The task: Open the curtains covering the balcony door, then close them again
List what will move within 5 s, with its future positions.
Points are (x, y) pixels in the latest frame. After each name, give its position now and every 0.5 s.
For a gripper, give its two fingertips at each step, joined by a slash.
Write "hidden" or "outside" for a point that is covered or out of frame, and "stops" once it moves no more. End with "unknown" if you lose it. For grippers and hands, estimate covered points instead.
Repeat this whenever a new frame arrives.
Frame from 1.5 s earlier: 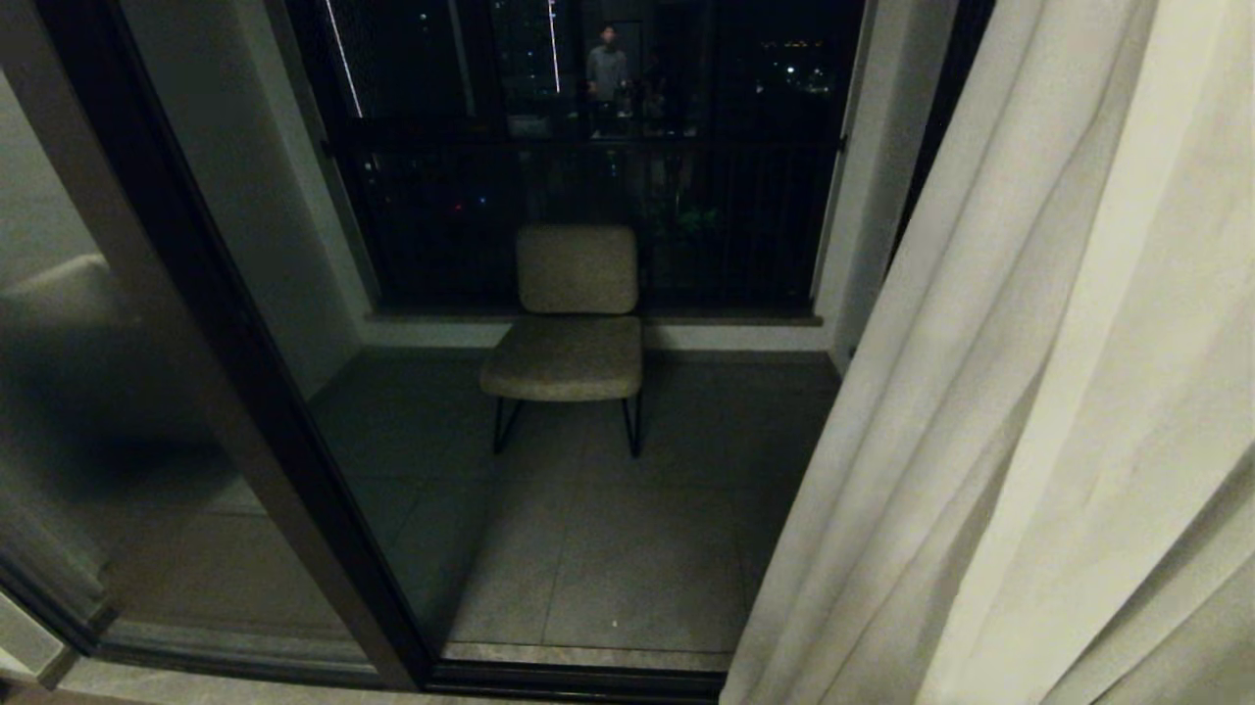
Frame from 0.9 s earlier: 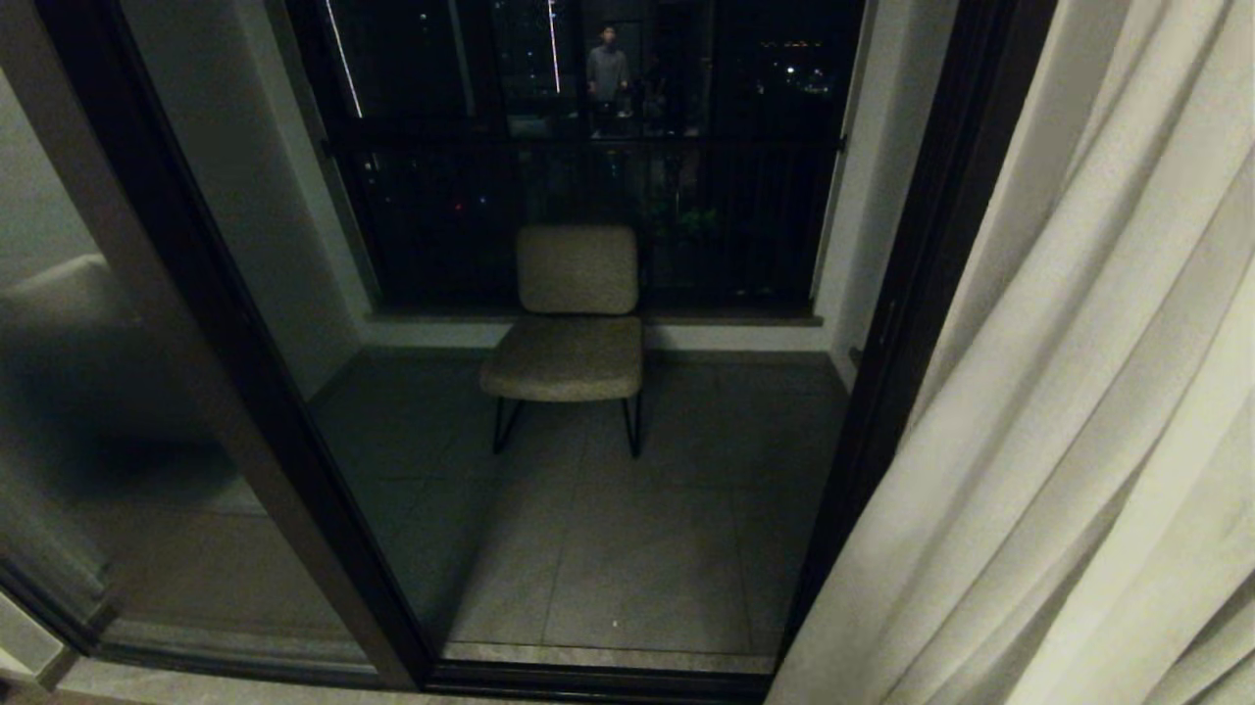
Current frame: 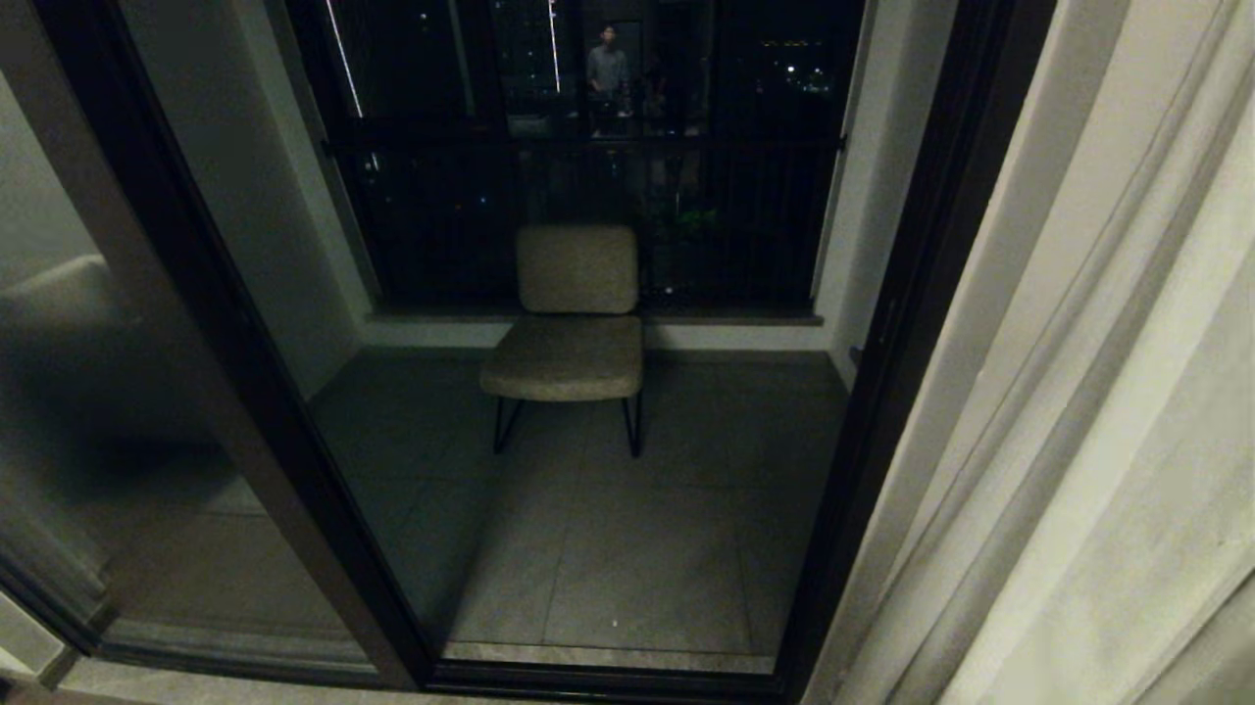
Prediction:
white curtain: (1141, 415) (1127, 409) (1112, 403) (1124, 407) stops

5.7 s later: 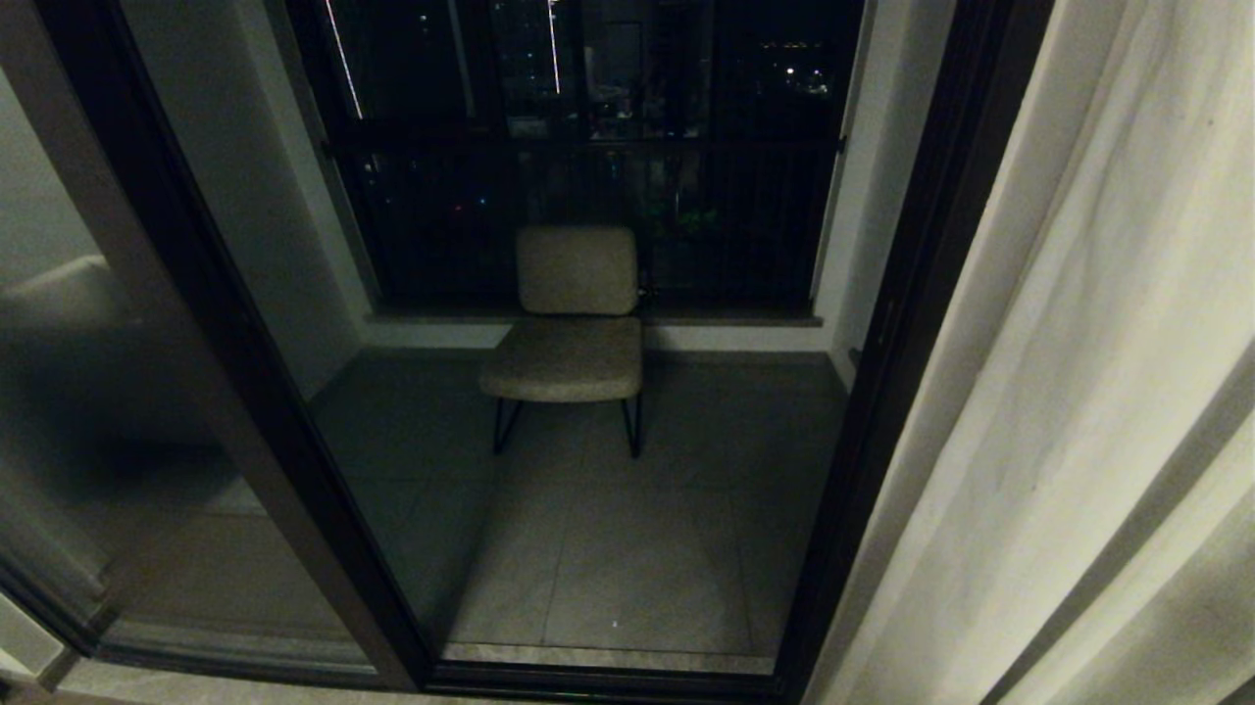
right gripper: outside outside outside outside outside outside (1237, 196)/(1253, 180) outside outside outside (1196, 116)/(1209, 104)

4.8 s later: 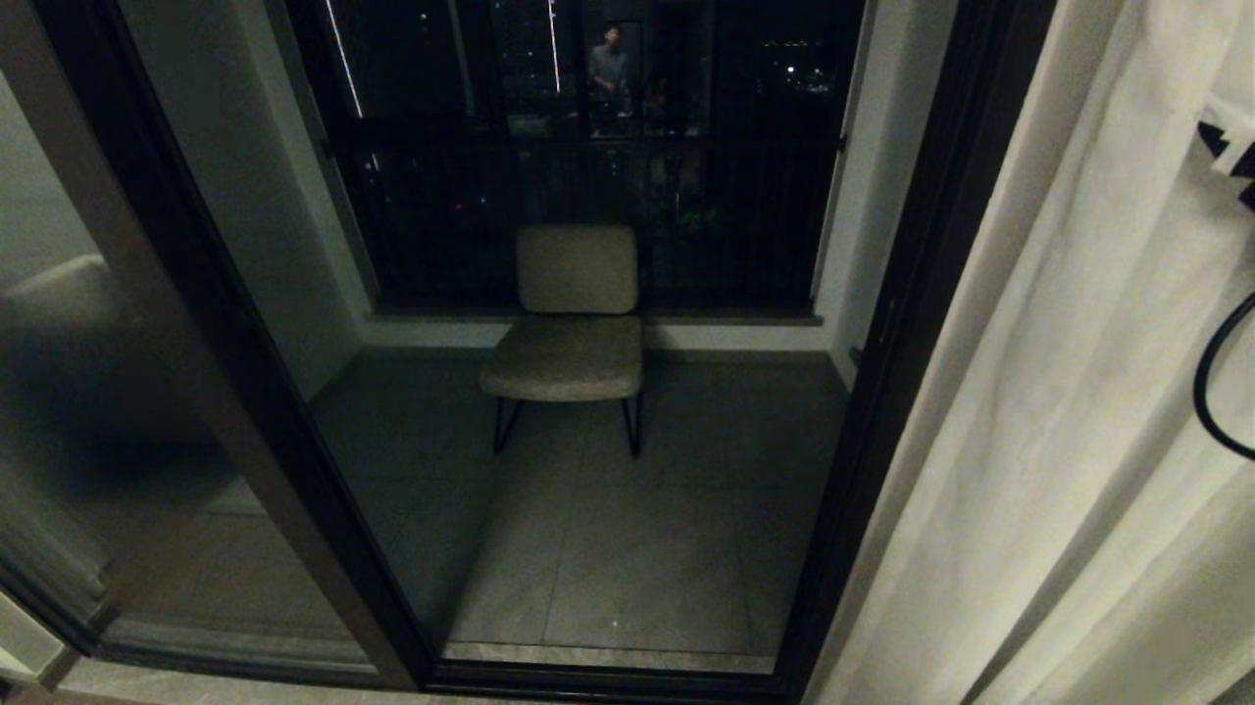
white curtain: (1116, 407) (1114, 407) (1110, 407) (1110, 407) (1111, 407) (1110, 407) (1125, 417) (1141, 427) (1143, 428) (1126, 422) (1110, 415)
right gripper: (1188, 108)/(1204, 96) (1209, 128)/(1217, 116) (1229, 133)/(1237, 120) outside (1245, 163)/(1253, 151) (1245, 163)/(1253, 151) outside outside outside outside (1188, 139)/(1196, 127)

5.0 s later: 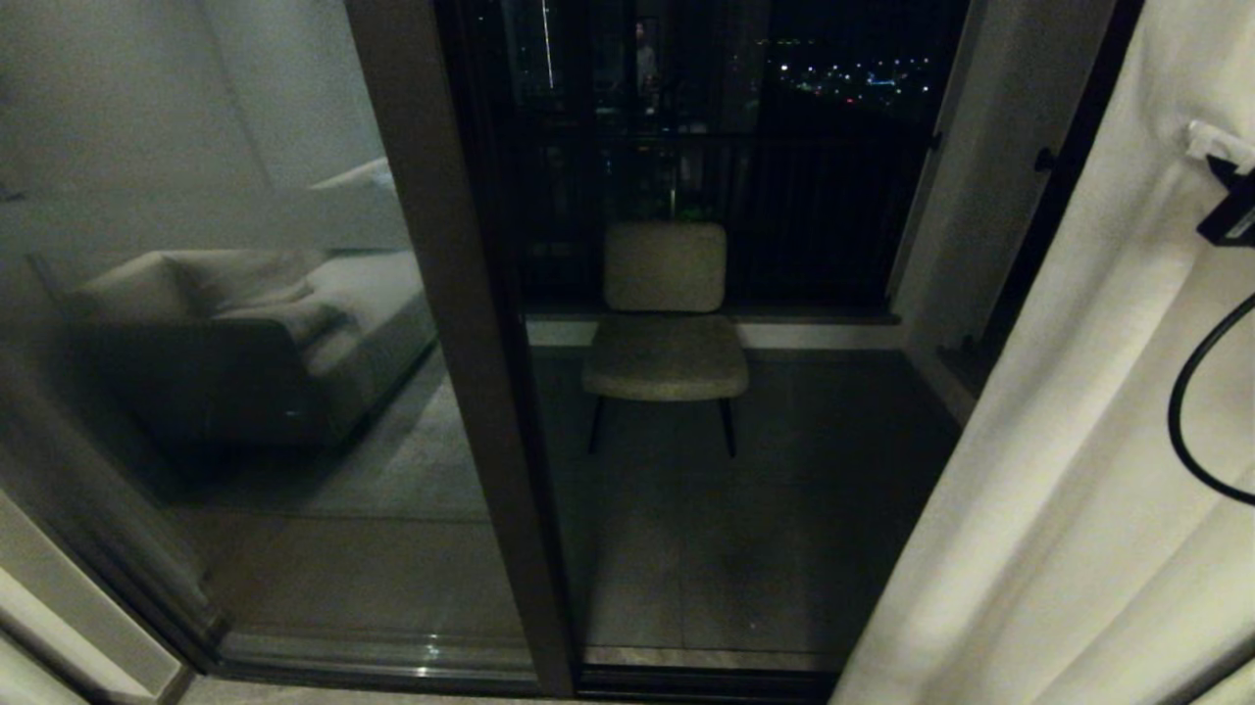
white curtain: (1110, 415) (1087, 407) (1080, 401) (1079, 398) (1079, 396) (1078, 395) (1074, 393) (1070, 392) (1065, 392) (1049, 383) (1017, 371)
right gripper: (1188, 139)/(1196, 127) (1156, 134)/(1164, 122) (1137, 131)/(1145, 120) (1129, 129)/(1137, 117) (1121, 127)/(1128, 116) (1117, 131)/(1125, 119) (1111, 129)/(1118, 118) (1101, 129)/(1109, 117) (1088, 124)/(1096, 112) (1019, 108)/(1027, 96) (904, 107)/(912, 95)

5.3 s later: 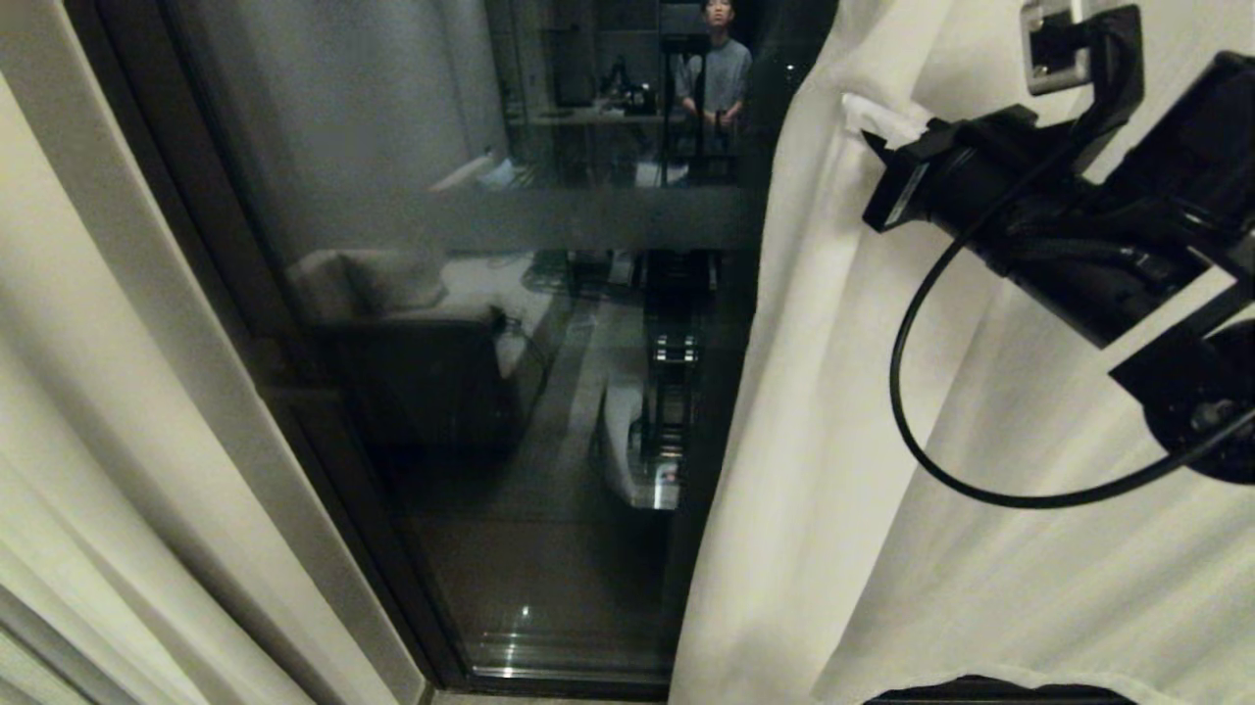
white curtain: (1000, 364) (982, 362) (1017, 369) (1032, 371) (1043, 372) stops
right gripper: (843, 108)/(851, 96) (836, 135)/(844, 123) (925, 144)/(935, 132) (1014, 194)/(1068, 175) (1102, 251)/(1208, 223) (1231, 313)/(1253, 284) outside outside outside outside outside

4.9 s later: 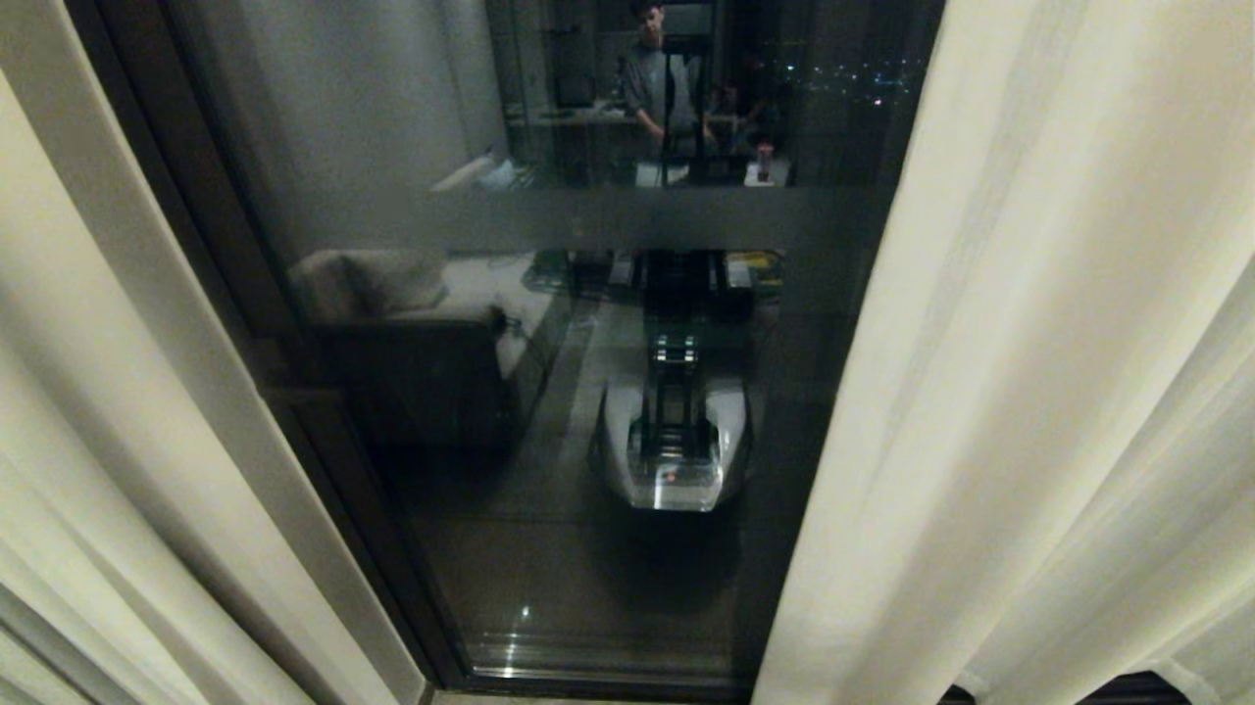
white curtain: (1045, 374) (1045, 374) (1045, 374) (1065, 387) (1099, 409) (1117, 433) (1128, 457) (1139, 480) stops

